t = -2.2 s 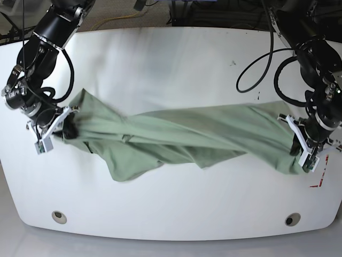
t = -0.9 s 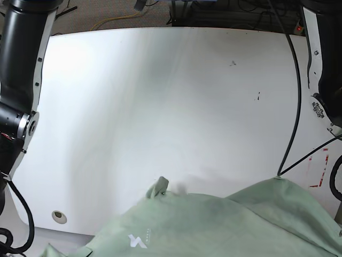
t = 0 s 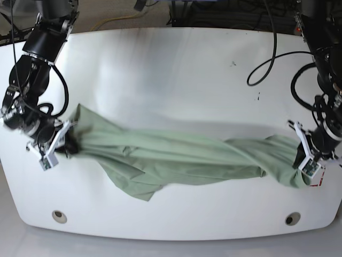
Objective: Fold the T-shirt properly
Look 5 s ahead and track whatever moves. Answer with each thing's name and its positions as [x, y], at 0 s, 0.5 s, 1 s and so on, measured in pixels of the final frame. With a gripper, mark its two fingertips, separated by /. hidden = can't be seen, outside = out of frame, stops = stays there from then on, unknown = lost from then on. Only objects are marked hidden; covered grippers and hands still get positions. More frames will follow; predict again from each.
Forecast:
green T-shirt: [179, 156] [179, 126] [179, 109] [180, 108] [180, 108] [181, 107] [181, 107] [181, 106] [178, 110] [175, 124] [178, 166]
robot's left gripper: [296, 168]/[295, 167] [291, 107]/[290, 106] [289, 83]/[288, 83] [292, 82]/[291, 81] [292, 80]/[291, 79] [292, 80]/[291, 79] [291, 80]/[291, 79] [292, 80]/[291, 79] [280, 104]/[279, 104] [277, 152]/[276, 151] [294, 206]/[293, 206]
robot's right gripper: [74, 149]/[73, 150] [79, 103]/[78, 103] [90, 78]/[89, 79] [93, 79]/[75, 81] [95, 66]/[77, 65] [114, 63]/[94, 67] [123, 55]/[103, 60] [120, 56]/[119, 57] [113, 70]/[112, 70] [79, 130]/[79, 130] [66, 194]/[65, 195]

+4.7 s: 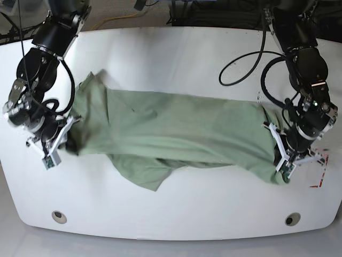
green T-shirt: [174, 132] [181, 189] [197, 224] [192, 214] [179, 176] [180, 138] [184, 118] [198, 99] stops
robot's left gripper: [279, 172]/[278, 171] [303, 232]/[302, 232] outside outside [284, 188]/[283, 187] [279, 115]/[278, 114] [286, 74]/[286, 74] [301, 72]/[291, 65] [312, 84]/[298, 76] [326, 88]/[312, 83] [324, 94]/[311, 94]
robot's right gripper: [71, 152]/[70, 152] [60, 223]/[60, 223] outside outside [42, 177]/[42, 177] [63, 109]/[62, 109] [72, 71]/[71, 71] [89, 56]/[71, 60] [92, 81]/[72, 84] [110, 88]/[94, 87] [118, 88]/[109, 88]

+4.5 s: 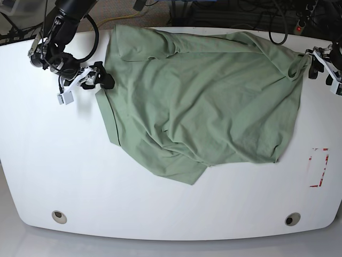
green T-shirt: [198, 99] [197, 99] [196, 99] [196, 99] [196, 99] [195, 98] [189, 109] [184, 133] [177, 155] [179, 159] [181, 163]
robot's left gripper: [326, 88]/[312, 83] [324, 94]/[311, 94] [305, 90]/[292, 88] [316, 83]/[299, 84] [299, 86]/[284, 88] [291, 76]/[290, 76] [305, 90]/[304, 90] [306, 139]/[305, 139] [316, 213]/[314, 213] outside [311, 175]/[310, 175]
robot's right gripper: [110, 88]/[94, 87] [118, 88]/[109, 88] [103, 86]/[103, 86] [103, 86]/[102, 86] [103, 86]/[102, 85] [103, 84]/[103, 84] [100, 89]/[99, 89] [73, 137]/[72, 137] [58, 206]/[57, 207] outside [65, 185]/[64, 185]

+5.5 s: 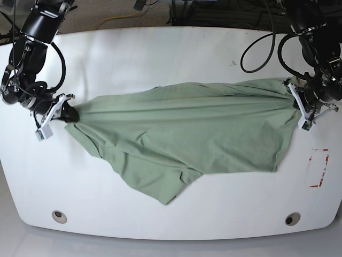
green T-shirt: [187, 133] [191, 113] [192, 117] [199, 122] [201, 124] [199, 121] [195, 117] [191, 113] [190, 111] [193, 122] [193, 126]
robot's left gripper: [296, 105]/[295, 105] [299, 80]/[298, 80] [301, 90]/[300, 89] [301, 94]/[300, 94] [305, 93]/[304, 93] [305, 93]/[304, 93] [304, 93]/[303, 92] [300, 104]/[299, 104] stops
robot's right gripper: [75, 116]/[75, 116] [81, 93]/[80, 93] [84, 104]/[84, 104] [93, 126]/[92, 125] [97, 96]/[83, 95] [117, 90]/[103, 91] [127, 100]/[122, 100] [108, 75]/[107, 75] [98, 95]/[97, 95] [102, 133]/[101, 133] [103, 113]/[86, 115]

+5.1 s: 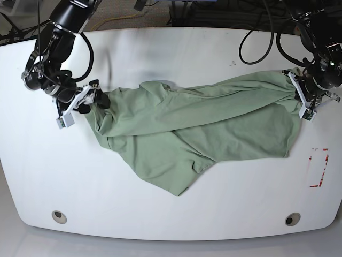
green T-shirt: [193, 126] [193, 126] [193, 126] [193, 126] [193, 125] [191, 117] [188, 108] [189, 102] [189, 104] [192, 104] [203, 95]
robot's left gripper: [298, 103]/[298, 102] [298, 102]/[297, 102] [293, 101]/[292, 100] [294, 101]/[293, 100] [294, 101]/[293, 101] [294, 101]/[293, 100] [288, 90]/[287, 89] [297, 71]/[296, 71] [292, 86]/[291, 86] [306, 73]/[306, 73] [317, 77]/[302, 71]
robot's right gripper: [107, 105]/[90, 108] [116, 87]/[99, 92] [124, 96]/[110, 98] [128, 98]/[122, 99] [119, 90]/[119, 90] [97, 55]/[97, 55] [107, 32]/[107, 32] [107, 33]/[106, 33] [107, 64]/[107, 64] [110, 50]/[109, 50] [116, 33]/[101, 38]

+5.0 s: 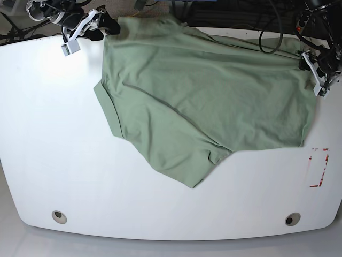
green T-shirt: [203, 95] [203, 94] [203, 94] [186, 95] [172, 95] [172, 95] [167, 102] stops
robot's left gripper: [317, 77]/[302, 71] [317, 92]/[301, 85] [321, 101]/[304, 95] [307, 109]/[289, 102] [266, 128]/[249, 120] [271, 132]/[255, 125] [272, 154]/[257, 150] [278, 166]/[262, 161] [272, 132]/[255, 122] [265, 81]/[250, 68] [277, 57]/[265, 41]
robot's right gripper: [116, 33]/[101, 38] [108, 66]/[92, 69] [117, 81]/[108, 82] [95, 92]/[95, 92] [81, 96]/[81, 96] [86, 94]/[86, 94] [69, 90]/[69, 90] [81, 97]/[64, 94] [85, 94]/[68, 91] stops

